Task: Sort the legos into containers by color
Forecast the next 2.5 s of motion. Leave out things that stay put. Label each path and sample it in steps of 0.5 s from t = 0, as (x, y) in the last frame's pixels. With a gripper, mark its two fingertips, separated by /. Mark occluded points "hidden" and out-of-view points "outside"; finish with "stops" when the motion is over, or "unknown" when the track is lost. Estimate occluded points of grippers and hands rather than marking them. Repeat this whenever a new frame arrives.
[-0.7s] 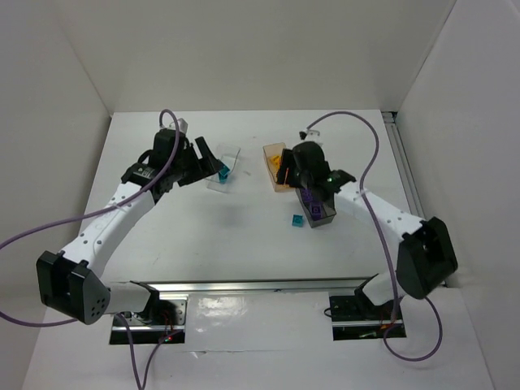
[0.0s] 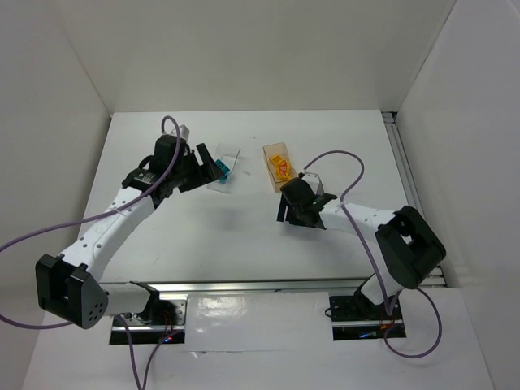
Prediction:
robot's left gripper: (201, 181)/(222, 173) (202, 181)/(223, 173) (202, 181)/(222, 173) (162, 183)/(181, 168) (153, 184)/(172, 168) (148, 183)/(169, 169)
robot's right gripper: (282, 216)/(303, 220) (286, 216)/(302, 220) (275, 214)/(288, 215) (227, 161)/(241, 160) (223, 150)/(247, 150) (302, 171)/(330, 179)

